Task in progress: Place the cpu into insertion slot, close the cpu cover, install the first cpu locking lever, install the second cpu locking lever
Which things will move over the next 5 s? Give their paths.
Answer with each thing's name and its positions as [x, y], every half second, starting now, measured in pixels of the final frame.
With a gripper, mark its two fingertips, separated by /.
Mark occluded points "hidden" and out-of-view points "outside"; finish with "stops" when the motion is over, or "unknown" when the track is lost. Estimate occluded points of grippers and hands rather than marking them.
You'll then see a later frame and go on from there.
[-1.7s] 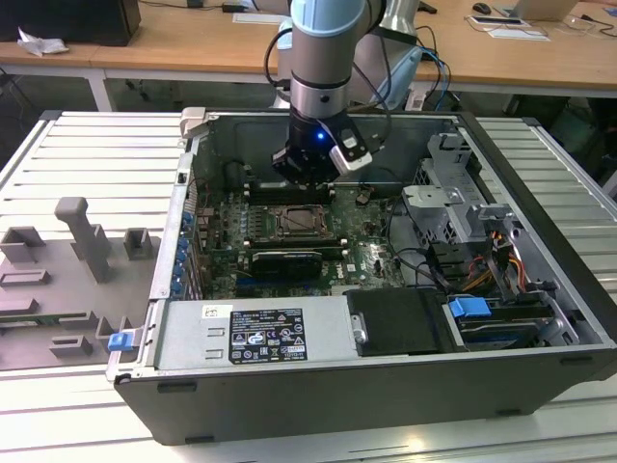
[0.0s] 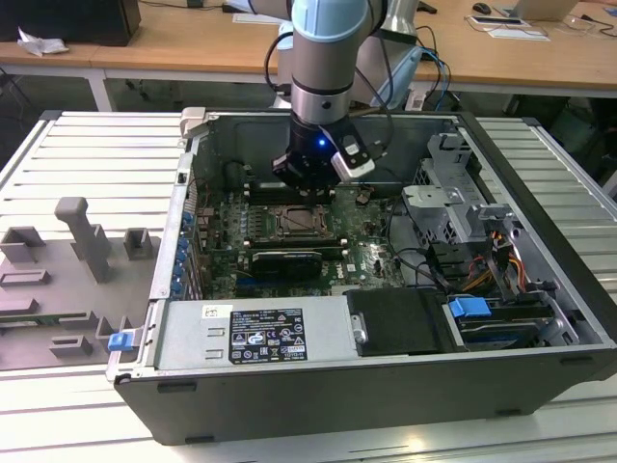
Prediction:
gripper: [311, 205]/[311, 205] [312, 208]/[311, 208] [312, 210]/[311, 210] [313, 197]/[313, 197] [314, 195]/[314, 195] [314, 206]/[314, 206] [315, 217]/[315, 217] [312, 222]/[311, 222] [299, 224]/[299, 224] [291, 226]/[291, 226] [288, 226]/[288, 226]

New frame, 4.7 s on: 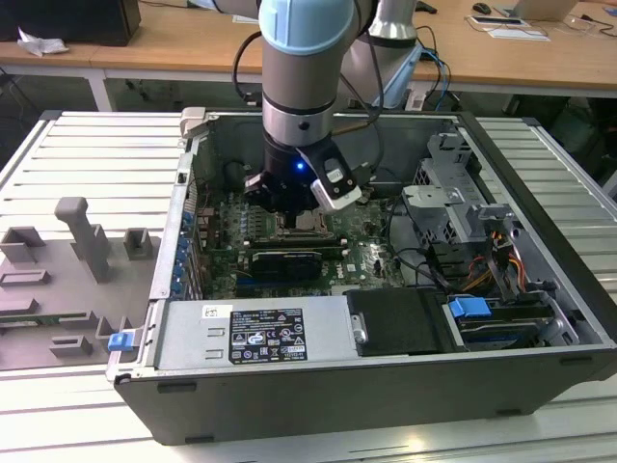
gripper: [291, 226]/[290, 226] [287, 227]/[287, 227] [286, 231]/[286, 231] [283, 230]/[283, 230] [283, 230]/[283, 230] [283, 232]/[283, 232] [279, 233]/[279, 233] [279, 235]/[278, 235] stops

